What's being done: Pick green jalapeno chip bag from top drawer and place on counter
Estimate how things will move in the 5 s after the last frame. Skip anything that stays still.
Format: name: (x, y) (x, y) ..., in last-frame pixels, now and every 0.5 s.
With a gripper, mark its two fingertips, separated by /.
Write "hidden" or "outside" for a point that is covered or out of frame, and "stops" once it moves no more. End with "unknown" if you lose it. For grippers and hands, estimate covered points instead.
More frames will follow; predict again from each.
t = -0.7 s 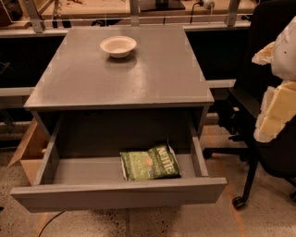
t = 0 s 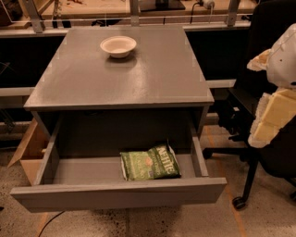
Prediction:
robot gripper: (248, 66)/(255, 144) (222, 92)/(232, 167) (204, 110)/(215, 183) (193, 122)/(201, 190) (183, 124)/(182, 182) (173, 125)/(163, 172) (170, 125)/(154, 168) (168, 127)/(151, 165) (168, 128)/(149, 163) (167, 130)/(148, 162) (165, 133)/(148, 162)

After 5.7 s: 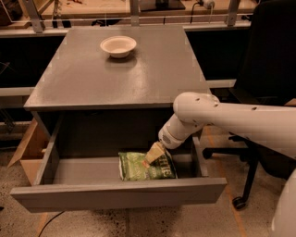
green jalapeno chip bag: (148, 166) (144, 167) (148, 162) (155, 151) (160, 134) (161, 130) (166, 112) (162, 92) (157, 82) (151, 78) (149, 77)
robot gripper: (161, 137)/(147, 162) (159, 144)/(154, 153) (161, 138)/(161, 143) (165, 125)/(166, 130) (165, 111)/(166, 116) (165, 104)/(167, 109) (166, 82)/(168, 87) (160, 56)/(162, 61) (152, 47)/(154, 52) (146, 48)/(148, 53) (145, 50)/(146, 55)

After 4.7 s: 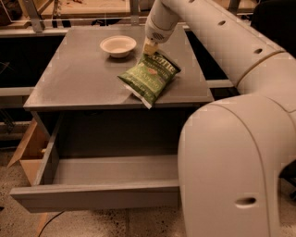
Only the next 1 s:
robot gripper: (146, 50)/(147, 54) (145, 49)/(146, 56) (146, 47)/(144, 60)

